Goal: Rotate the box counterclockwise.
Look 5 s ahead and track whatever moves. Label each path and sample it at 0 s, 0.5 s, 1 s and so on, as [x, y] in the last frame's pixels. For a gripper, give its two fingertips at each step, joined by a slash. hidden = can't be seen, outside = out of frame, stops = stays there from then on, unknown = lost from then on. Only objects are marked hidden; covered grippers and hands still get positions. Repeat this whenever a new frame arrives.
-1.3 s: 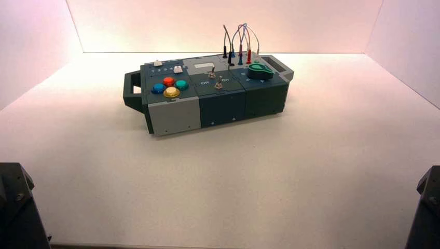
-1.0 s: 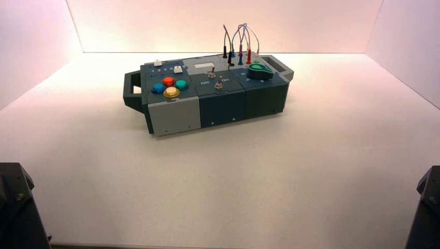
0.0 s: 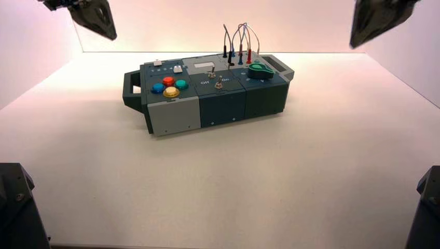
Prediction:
control box with buttons and wires: [208, 92] [208, 92] [208, 92] [208, 92] [207, 92] [206, 92] [205, 93] [204, 95] [202, 97] [200, 98] [197, 98]
robot's left gripper: [109, 31]/[109, 31] [114, 43]/[114, 43] [120, 53]/[120, 53] [134, 58]/[134, 58] [139, 60]/[139, 60] [133, 68]/[133, 68] [127, 74]/[127, 74] [123, 80]/[123, 80] [123, 96]/[123, 96] [121, 91]/[121, 91] [122, 83]/[122, 83]
robot's right gripper: [365, 33]/[365, 33] [342, 62]/[343, 62] [319, 74]/[320, 74] [305, 85]/[305, 85] [295, 83]/[295, 83] [290, 78]/[291, 78] [287, 69]/[287, 69] [281, 67]/[281, 67] [279, 66]/[279, 66] [272, 63]/[272, 63] [270, 59]/[271, 59]

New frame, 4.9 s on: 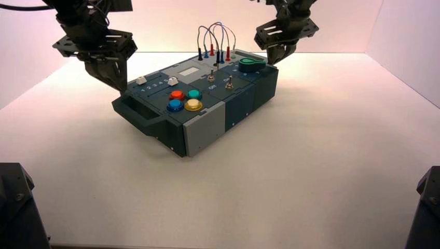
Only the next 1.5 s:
robot's left gripper: [122, 86]/[122, 86] [121, 63]/[121, 63] [121, 45]/[121, 45] [137, 45]/[137, 45]
robot's right gripper: [270, 62]/[270, 62] [272, 45]/[272, 44] [289, 35]/[289, 35] [293, 51]/[293, 51]

